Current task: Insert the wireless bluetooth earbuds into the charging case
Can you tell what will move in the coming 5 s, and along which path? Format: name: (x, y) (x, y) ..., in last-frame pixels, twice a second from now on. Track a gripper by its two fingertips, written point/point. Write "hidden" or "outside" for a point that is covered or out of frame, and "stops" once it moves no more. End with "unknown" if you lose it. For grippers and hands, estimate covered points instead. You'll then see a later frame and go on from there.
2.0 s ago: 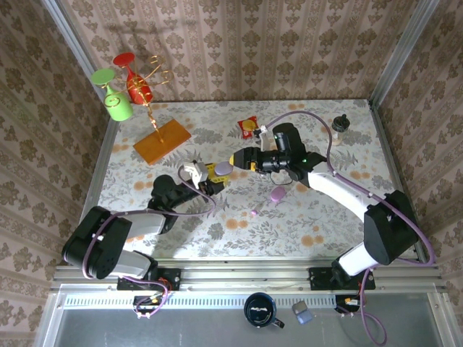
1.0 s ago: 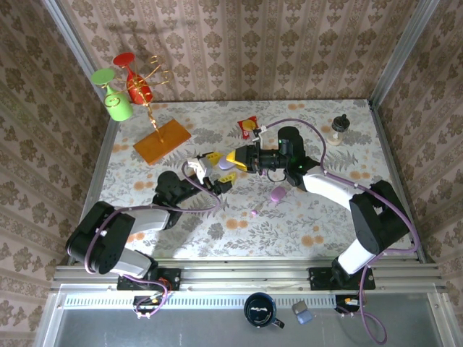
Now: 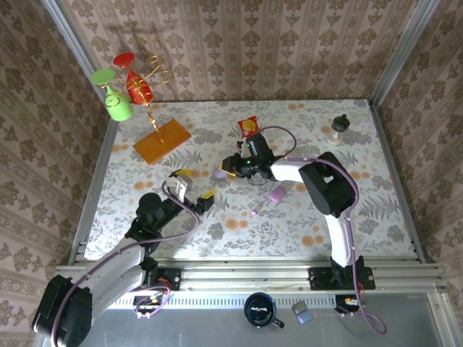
pink-purple charging case: (278, 194) (278, 194) (278, 194) (276, 194) (275, 195) (273, 195) (271, 195) hidden hidden hidden (255, 184)
robot's left gripper: (192, 172)/(213, 188) (189, 178)/(210, 192) (194, 178)/(215, 192) (214, 171)/(235, 186) (205, 170)/(228, 182) (190, 173)/(214, 181) (186, 173)/(210, 180) (186, 174)/(210, 181) (187, 174)/(211, 182) (194, 173)/(216, 184) (211, 174)/(228, 192)
robot's right gripper: (221, 167)/(225, 169) (214, 170)/(219, 172) (220, 165)/(232, 167) (267, 170)/(287, 175) (271, 190)/(288, 194) (263, 188)/(278, 190) (258, 186)/(279, 185) (263, 198)/(281, 195) (267, 201)/(279, 198) (265, 199)/(273, 196) (258, 194)/(264, 188)

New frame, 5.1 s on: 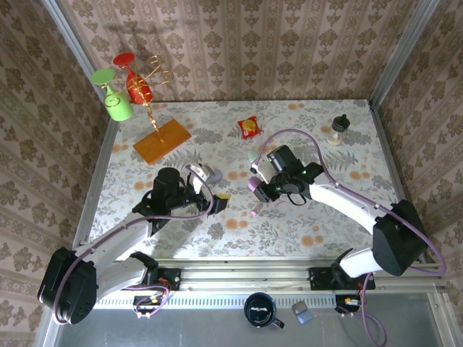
pink-purple charging case: (255, 184) (251, 187) (246, 189) (242, 192) (242, 193) (241, 194) (242, 193) (243, 192) (243, 189) (242, 184) (236, 176)
robot's left gripper: (215, 176)/(229, 195) (226, 179)/(234, 202) (240, 186)/(240, 203) (244, 191)/(242, 207) (244, 192)/(243, 205) (245, 191)/(244, 205) (245, 191)/(244, 204) (245, 194)/(244, 201) (244, 191)/(244, 199) (244, 190)/(244, 198) (236, 180)/(238, 187)
robot's right gripper: (257, 193)/(263, 187) (254, 195)/(258, 188) (249, 198)/(251, 190) (247, 201)/(248, 193) (246, 202)/(248, 194) (246, 203)/(247, 195) (247, 201)/(248, 193) (247, 202)/(248, 194) (248, 199)/(253, 183) (250, 186)/(257, 172) (249, 177)/(258, 164)

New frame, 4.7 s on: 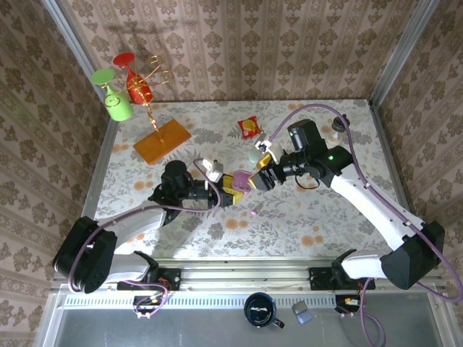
pink-purple charging case: (242, 181) (232, 173) (227, 175) (224, 173) (210, 165) (201, 163) (198, 165) (193, 164) (176, 157) (172, 154) (172, 154)
robot's left gripper: (242, 186)/(242, 194) (232, 178)/(235, 185) (228, 178)/(231, 186) (227, 176)/(231, 184) (208, 165)/(213, 172) (200, 166)/(205, 173) (200, 168)/(205, 175) (197, 169)/(203, 175) (177, 163)/(184, 166) (174, 159)/(181, 163) (174, 159)/(181, 163)
robot's right gripper: (250, 179)/(258, 166) (255, 170)/(266, 160) (265, 166)/(278, 166) (262, 172)/(272, 172) (246, 198)/(256, 195) (248, 210)/(258, 207) (249, 212)/(258, 209) (249, 215)/(260, 211) (245, 211)/(255, 203) (249, 215)/(255, 208) (251, 216)/(255, 210)

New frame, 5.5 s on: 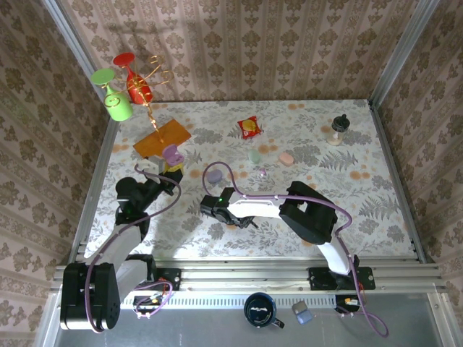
pink-purple charging case: (172, 155) (173, 155) (184, 158) (203, 164) (222, 170) (234, 173) (241, 172) stops
first purple earbud: hidden hidden hidden hidden (273, 195) (267, 185) (253, 179) (246, 178) (243, 178) stops
robot's left gripper: (174, 160)/(181, 163) (175, 160)/(182, 164) (185, 163)/(192, 168) (211, 170)/(216, 176) (226, 176)/(229, 183) (234, 177)/(237, 185) (242, 171)/(245, 179) (247, 174)/(249, 182) stops
robot's right gripper: (252, 213)/(256, 208) (253, 211)/(256, 207) (263, 203)/(267, 201) (272, 195)/(276, 195) (274, 193)/(278, 194) (268, 183)/(271, 184) (254, 176)/(256, 177) (244, 174)/(246, 175) (245, 173)/(247, 174) (244, 174)/(247, 175) (244, 173)/(251, 176)

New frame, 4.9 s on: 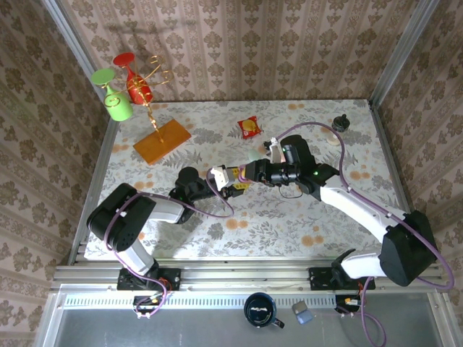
pink-purple charging case: (246, 173) (232, 168) (229, 175) (230, 176) (231, 176) (232, 174) (232, 173) (231, 173) stops
first purple earbud: (242, 177) (231, 173) (227, 180) (228, 181) (230, 181) (231, 179) (231, 179) (229, 178) (228, 178) stops
second purple earbud: hidden (263, 173) (263, 173) (263, 173) (263, 173) (261, 175) (263, 177) (257, 176) (251, 175) (245, 174) (235, 177)
robot's left gripper: (247, 174)/(250, 182) (233, 170)/(236, 178) (229, 176)/(233, 185) (230, 177)/(233, 185) (232, 177)/(235, 185) (233, 175)/(237, 184) (233, 175)/(236, 183) (231, 173)/(234, 181) stops
robot's right gripper: (243, 173)/(250, 175) (263, 165)/(272, 167) (263, 168)/(271, 171) (258, 163)/(266, 165) (259, 168)/(265, 170) (261, 172)/(264, 173) (264, 173)/(267, 174) (268, 170)/(272, 169) (262, 170)/(265, 168) (248, 176)/(250, 172) (235, 177)/(237, 173)

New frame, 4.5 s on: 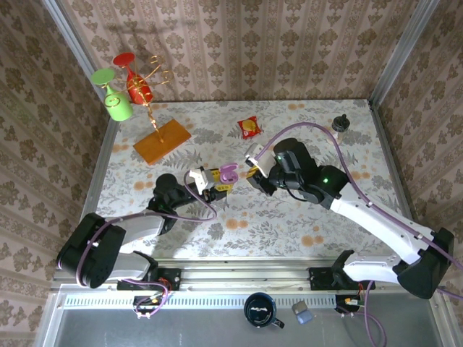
pink-purple charging case: (229, 173) (228, 175) (227, 175) (227, 175) (227, 176) (226, 176) (224, 173) (225, 169) (226, 165) (226, 164) (236, 163)
second purple earbud: (245, 174) (235, 177) (231, 179) (230, 179) (230, 180) (230, 180) hidden hidden hidden hidden hidden
robot's left gripper: (229, 175)/(232, 183) (229, 175)/(232, 184) (228, 176)/(231, 185) (228, 177)/(231, 185) (227, 177)/(231, 186) (226, 177)/(230, 186) (222, 172)/(227, 180) (225, 165)/(230, 174) (228, 162)/(233, 170) (228, 160)/(233, 168) (223, 160)/(236, 180)
robot's right gripper: (248, 176)/(250, 172) (235, 177)/(237, 173) (234, 177)/(236, 173) (231, 181)/(237, 171) (237, 163)/(248, 152) (226, 160)/(239, 151) (234, 162)/(245, 157) (230, 161)/(235, 163) (227, 161)/(229, 165) (227, 163)/(228, 165) (233, 161)/(234, 163)

